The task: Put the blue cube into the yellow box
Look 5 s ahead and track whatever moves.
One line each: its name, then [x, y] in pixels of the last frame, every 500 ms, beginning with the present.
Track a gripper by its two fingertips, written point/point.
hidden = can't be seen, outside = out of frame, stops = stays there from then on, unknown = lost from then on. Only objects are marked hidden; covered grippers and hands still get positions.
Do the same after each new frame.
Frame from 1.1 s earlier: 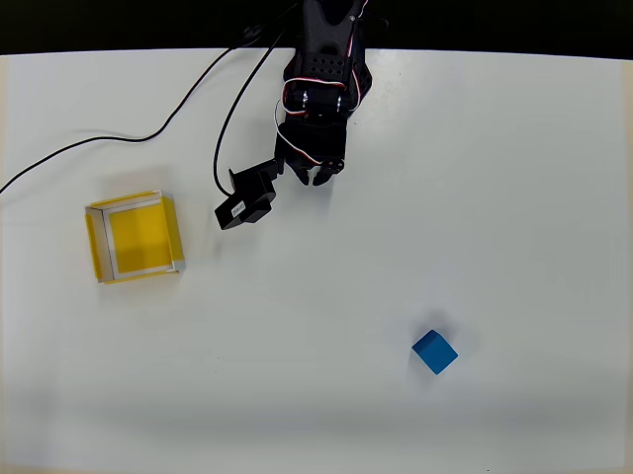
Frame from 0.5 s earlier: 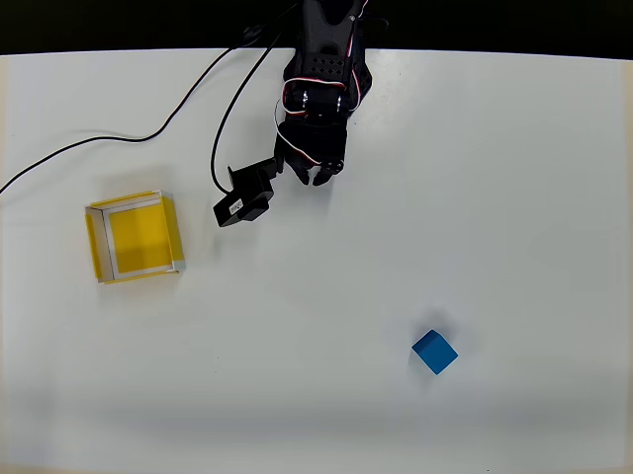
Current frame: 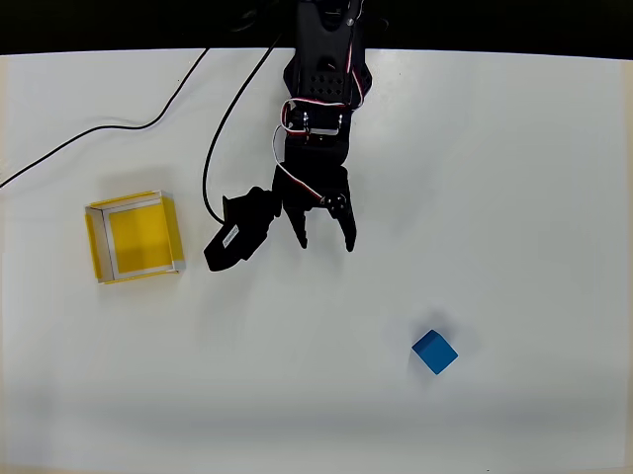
blue cube: [435, 352] [435, 352] [435, 352] [435, 352] [435, 352] [435, 352] [432, 354] [411, 366] [350, 361] [244, 330] [131, 252]
gripper: [308, 252]/[344, 256] [335, 327]/[394, 327] [346, 362]/[419, 361] [380, 367]/[455, 357] [399, 379]/[471, 366] [419, 370]/[484, 352] [421, 370]/[455, 359] [401, 371]/[424, 362] [351, 392]/[378, 385] [225, 342]/[254, 349] [105, 248]/[127, 269]

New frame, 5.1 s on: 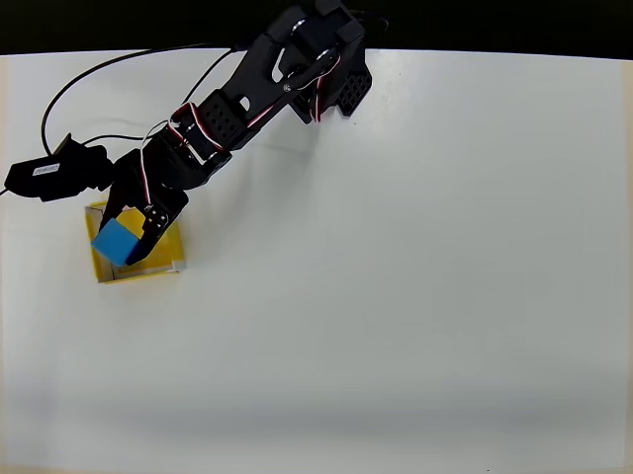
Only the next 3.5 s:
blue cube: [116, 242] [113, 229] [122, 235] [127, 239] stops
gripper: [99, 240]/[119, 261] [100, 225]/[118, 246] [111, 223]/[136, 254] [119, 242]/[141, 263] [264, 245]/[275, 248] [315, 213]/[315, 213] [316, 186]/[316, 186] [314, 184]/[314, 184]

